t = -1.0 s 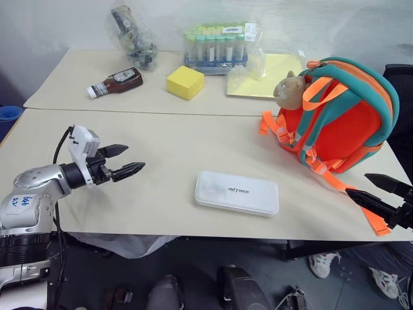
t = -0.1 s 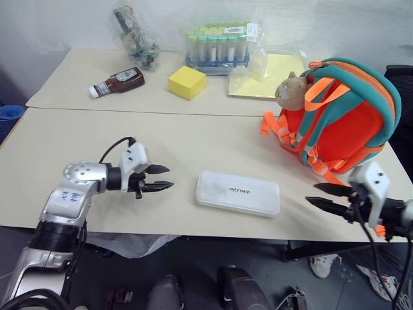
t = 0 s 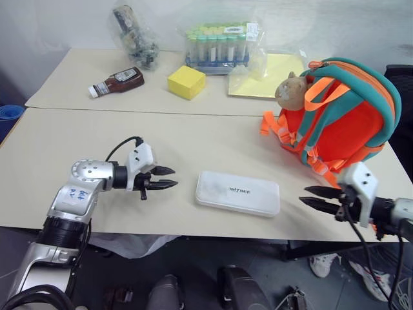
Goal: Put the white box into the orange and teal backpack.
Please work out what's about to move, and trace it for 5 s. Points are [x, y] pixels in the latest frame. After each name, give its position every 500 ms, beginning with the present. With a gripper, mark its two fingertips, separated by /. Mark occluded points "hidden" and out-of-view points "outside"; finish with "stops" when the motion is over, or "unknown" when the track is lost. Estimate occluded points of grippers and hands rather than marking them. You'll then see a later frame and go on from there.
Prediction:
white box: [237, 193] [237, 193] [237, 192] [237, 192] [237, 191] [236, 189] [231, 177] [203, 138] [198, 123] [174, 108] [203, 83]
orange and teal backpack: [339, 115] [339, 115] [339, 115] [341, 116] [344, 117] [346, 118] [345, 117] [339, 114] [335, 110] [328, 118] [299, 148]
beige plush zipper charm: [290, 92] [290, 92] [290, 92] [292, 92] [294, 93] [296, 94] [296, 94] [290, 91] [285, 88] [272, 100] [247, 148]
left gripper: [176, 172]/[178, 183] [192, 183]/[193, 187] [192, 190]/[193, 193] [191, 190]/[195, 194] [206, 192]/[210, 193] [217, 192]/[221, 189] [211, 178]/[215, 175] [180, 146]/[185, 141] [176, 134]/[180, 129] [160, 120]/[163, 115] [177, 102]/[181, 95]
right gripper: [304, 189]/[299, 198] [284, 189]/[283, 192] [278, 184]/[277, 186] [279, 189]/[279, 191] [277, 189]/[277, 192] [276, 189]/[276, 192] [285, 181]/[280, 185] [332, 133]/[305, 138] [304, 116]/[285, 119] [274, 134]/[268, 134] [287, 181]/[283, 183]

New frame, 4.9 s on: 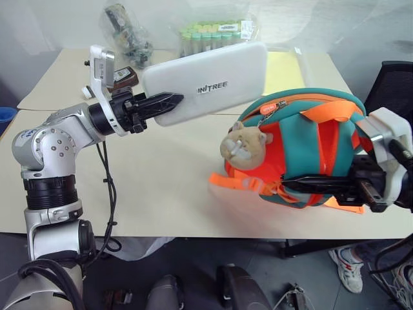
white box: [205, 84] [198, 77] [205, 99] [226, 119] [247, 139] hidden hidden hidden hidden hidden hidden
beige plush zipper charm: [245, 147] [257, 153] [259, 150] [261, 153] [262, 156] [246, 151] [250, 148] [258, 148] [257, 136] [233, 157] [220, 176]
left gripper: [179, 103]/[184, 96] [167, 98]/[172, 91] [174, 105]/[180, 109] [202, 117]/[205, 127] [230, 128]/[230, 145] [248, 124]/[247, 152] [232, 114]/[228, 147] [249, 133]/[247, 162] [243, 130]/[244, 144] [221, 152]/[220, 161] [212, 170]/[210, 178]
right gripper: [285, 181]/[281, 183] [296, 181]/[293, 183] [299, 180]/[296, 181] [297, 175]/[294, 177] [296, 170]/[293, 172] [284, 176]/[281, 178] [280, 178]/[277, 180] [279, 178]/[275, 180] [279, 178]/[276, 180] [288, 179]/[284, 180] [293, 178]/[290, 180]

